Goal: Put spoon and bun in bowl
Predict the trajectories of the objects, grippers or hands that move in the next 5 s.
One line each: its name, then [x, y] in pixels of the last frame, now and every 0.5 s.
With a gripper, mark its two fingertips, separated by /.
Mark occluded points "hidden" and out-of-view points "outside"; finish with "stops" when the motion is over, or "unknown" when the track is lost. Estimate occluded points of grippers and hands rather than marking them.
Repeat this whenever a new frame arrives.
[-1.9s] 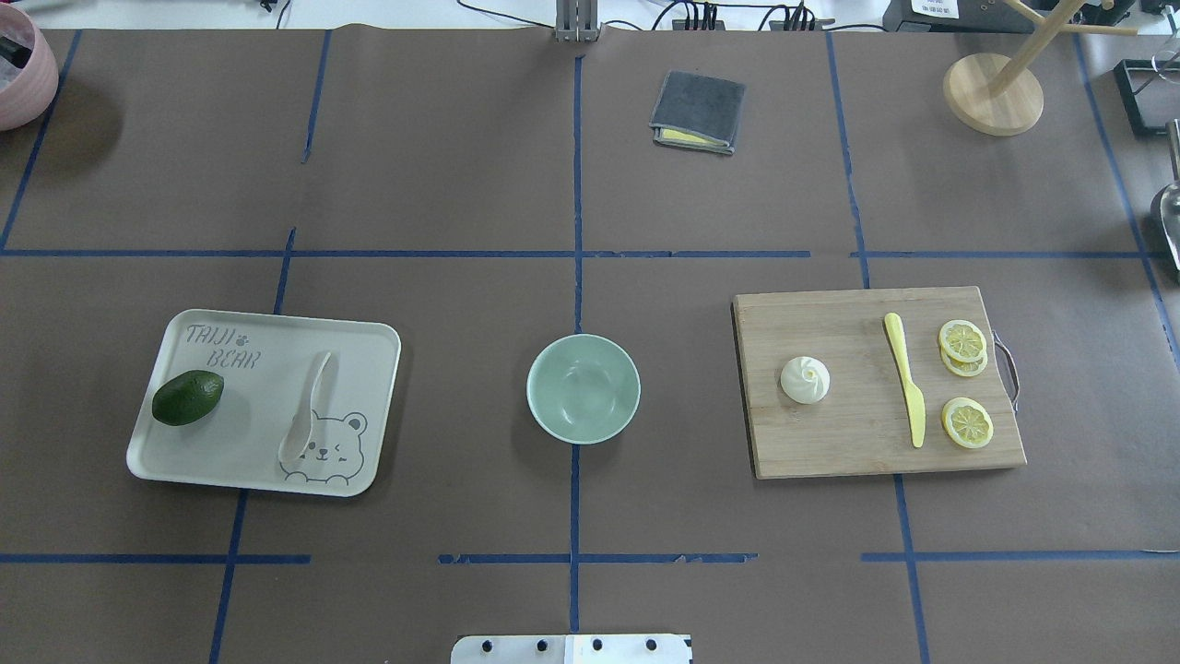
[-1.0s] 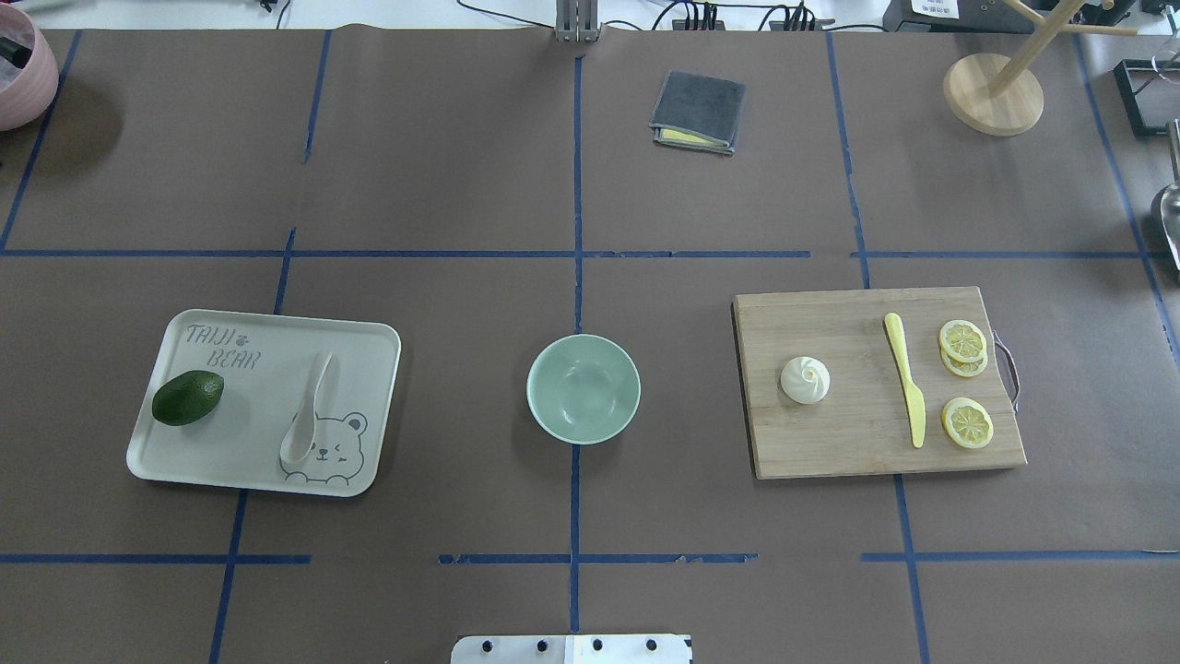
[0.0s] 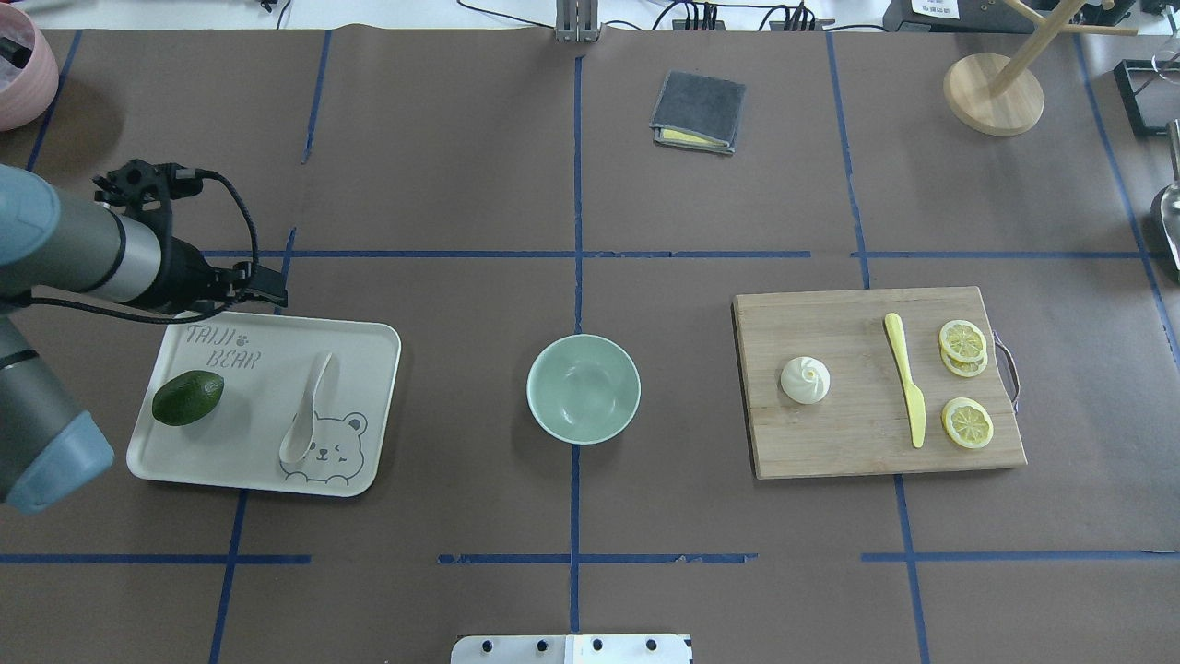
white ceramic spoon: [306, 411] [306, 411] [306, 411] [306, 411] [306, 411] [308, 413] [306, 403] [352, 362] [426, 337] [481, 322] [531, 309]
robot's left gripper: [208, 299]/[276, 294] [263, 356]/[324, 351] [283, 381]/[335, 378] [300, 387]/[329, 386] [302, 392]/[331, 392] [309, 393]/[325, 393] [310, 384]/[322, 384] [354, 340]/[366, 338] [449, 305]/[459, 299] [496, 290]/[506, 283] [515, 287]/[525, 280]
robot's right gripper: outside [1147, 185]/outside [1096, 195]/[1158, 207] [1080, 199]/[1143, 210] [1077, 199]/[1140, 210] [1076, 198]/[1138, 209] [1052, 196]/[1114, 207] [916, 234]/[982, 245] [826, 287]/[892, 296] [772, 341]/[838, 346] [771, 369]/[837, 372]

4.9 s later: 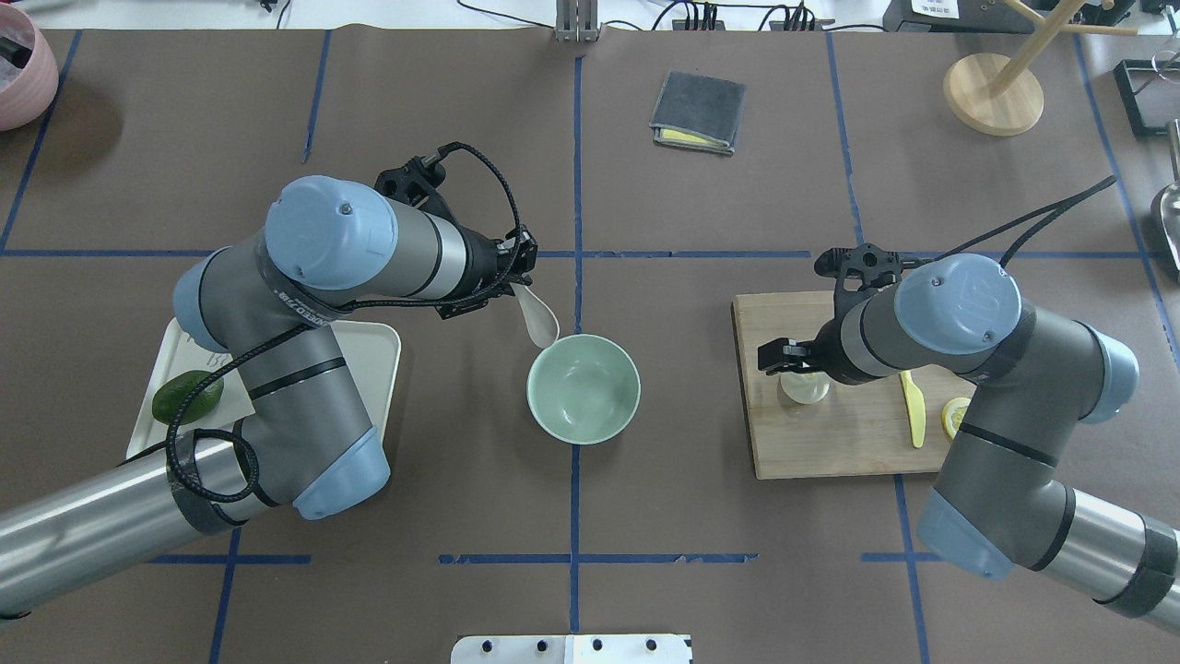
white ceramic spoon: [529, 308] [549, 320] [566, 341] [576, 360] [581, 372] stops
white steamed bun: [804, 380] [804, 380] [802, 383] [794, 377] [783, 362] [722, 345] [618, 350] [584, 368] [596, 388] stops
robot's left gripper: [511, 287]/[522, 280] [533, 296]/[543, 288] [554, 327]/[564, 320] [557, 337]/[567, 329] [547, 345]/[582, 318] [486, 316]/[552, 282] [355, 267]/[429, 252] [229, 197]/[308, 197] [83, 127]/[164, 140] outside outside
robot's right gripper: [771, 367]/[837, 370] [772, 382]/[835, 384] [788, 388]/[824, 390] [792, 388]/[809, 389] [792, 372]/[798, 372] [723, 344]/[728, 345] [605, 348]/[610, 348] [574, 369]/[590, 371] [546, 369]/[616, 376] [591, 357]/[670, 361] [787, 267]/[867, 256]

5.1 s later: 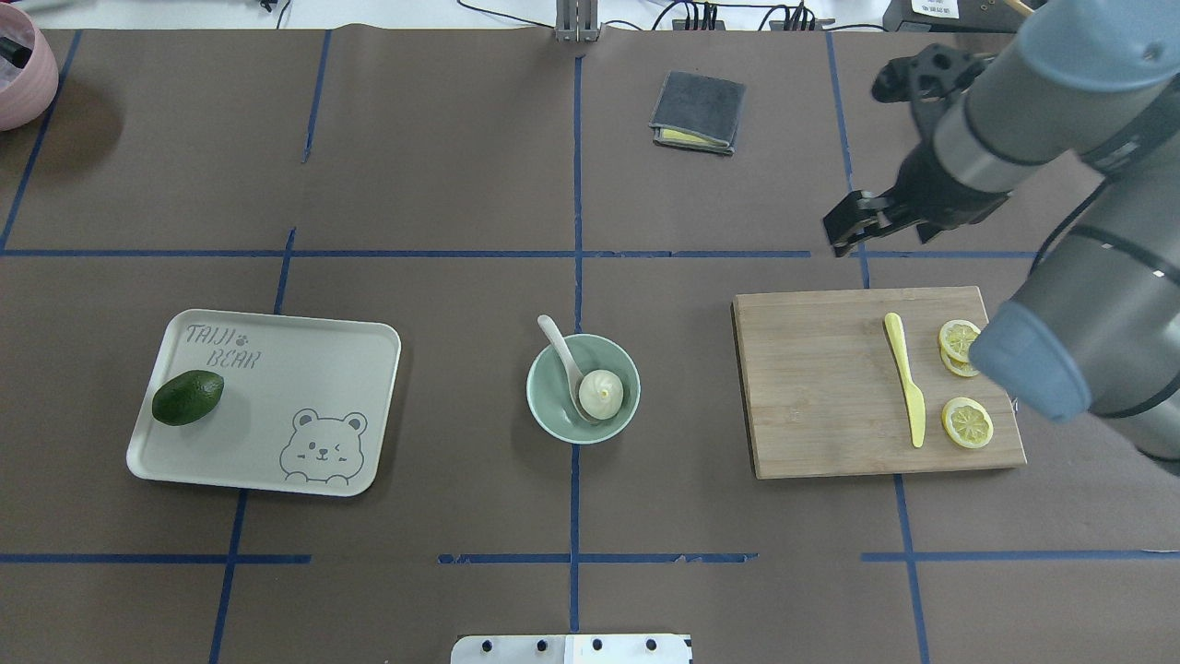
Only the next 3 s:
robot's right gripper: [826, 254]/[905, 241] [1073, 212]/[1147, 198] outside outside stops

